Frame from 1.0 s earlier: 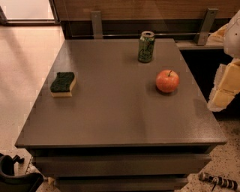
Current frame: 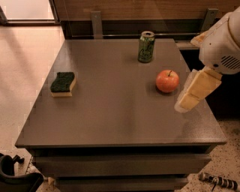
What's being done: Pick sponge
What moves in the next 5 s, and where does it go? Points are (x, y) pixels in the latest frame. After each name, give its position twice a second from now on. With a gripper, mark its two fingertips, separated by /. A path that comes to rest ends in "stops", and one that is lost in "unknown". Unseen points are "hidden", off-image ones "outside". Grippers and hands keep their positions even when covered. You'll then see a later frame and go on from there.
robot gripper: (177, 108)/(191, 42) (141, 109)/(166, 52) (110, 110)/(143, 63) (97, 101)/(134, 59) (95, 99)/(134, 57) (93, 98)/(132, 59) (83, 94)/(123, 57) (69, 90)/(109, 54) (51, 90)/(91, 56) (40, 97)/(81, 64) (34, 105)/(76, 73)

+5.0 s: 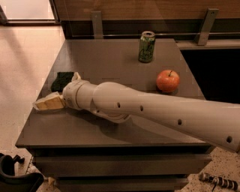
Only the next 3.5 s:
green and yellow sponge: (63, 84) (62, 85) (61, 85) (61, 84) (61, 84) (60, 78) (62, 66) (62, 47)
robot gripper: (34, 105)/(76, 73) (40, 100)/(75, 75) (46, 95)/(74, 76) (48, 92)/(74, 76) (48, 92)/(74, 76) (47, 88)/(73, 70) (49, 77)/(75, 57) (50, 60)/(74, 36)

